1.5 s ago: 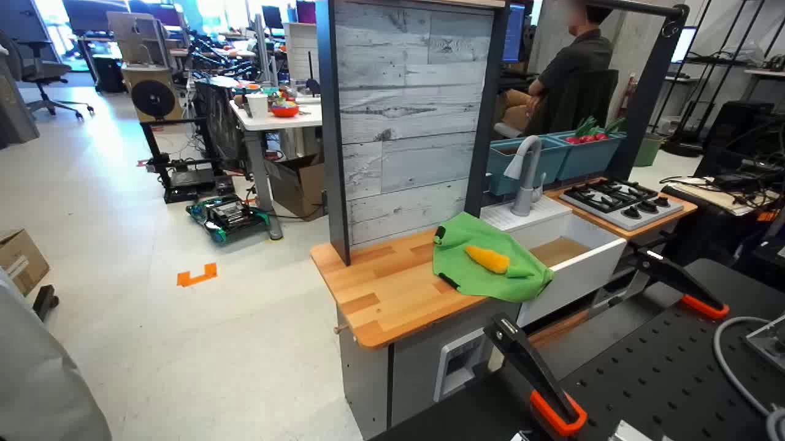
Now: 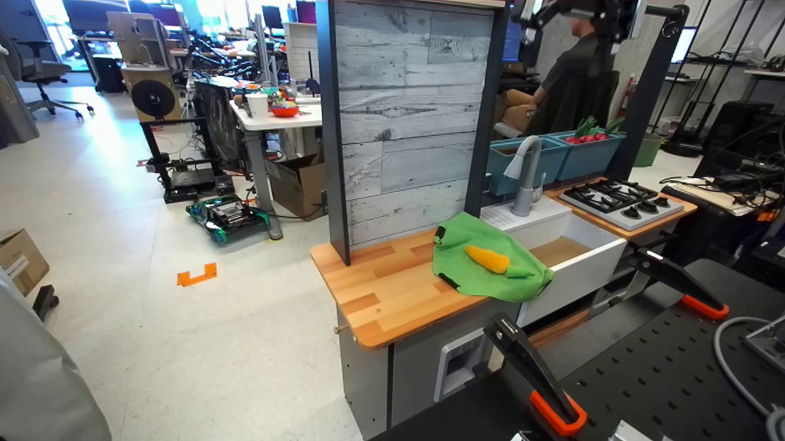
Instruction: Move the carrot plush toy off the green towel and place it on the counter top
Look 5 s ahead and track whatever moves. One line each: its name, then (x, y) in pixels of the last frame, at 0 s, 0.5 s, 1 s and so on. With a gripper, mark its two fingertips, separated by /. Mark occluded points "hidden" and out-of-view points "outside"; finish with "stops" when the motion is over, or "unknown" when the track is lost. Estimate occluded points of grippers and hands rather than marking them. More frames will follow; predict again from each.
gripper: (594, 75)/(533, 68) (575, 158)/(523, 156) (560, 210)/(512, 210) (549, 245)/(504, 245) (535, 258)/(492, 259) (513, 261)/(487, 262) (498, 259)/(495, 259) (494, 252)/(493, 252) (495, 241)/(476, 242) (497, 241)/(458, 243) (490, 253)/(465, 255)

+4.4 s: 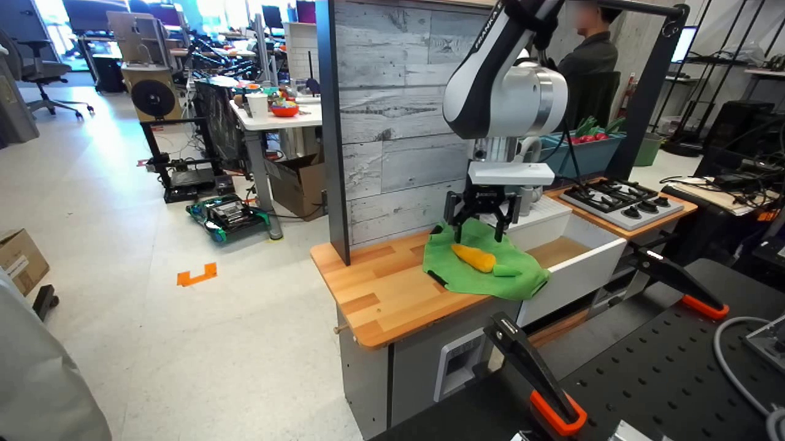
orange carrot plush toy: (481, 261) (480, 261) (478, 261) (477, 257) (473, 239) (449, 227) (421, 232) (408, 247) (402, 262) (405, 276) (405, 276)
gripper: (496, 240)/(460, 242) (492, 251)/(463, 253) (483, 257)/(476, 257) (480, 255)/(480, 255) (476, 233)/(475, 233) (453, 219)/(452, 219) (423, 223)/(422, 223) (407, 235)/(406, 235) (404, 254)/(403, 254) (409, 268)/(408, 269) (419, 263)/(397, 269)

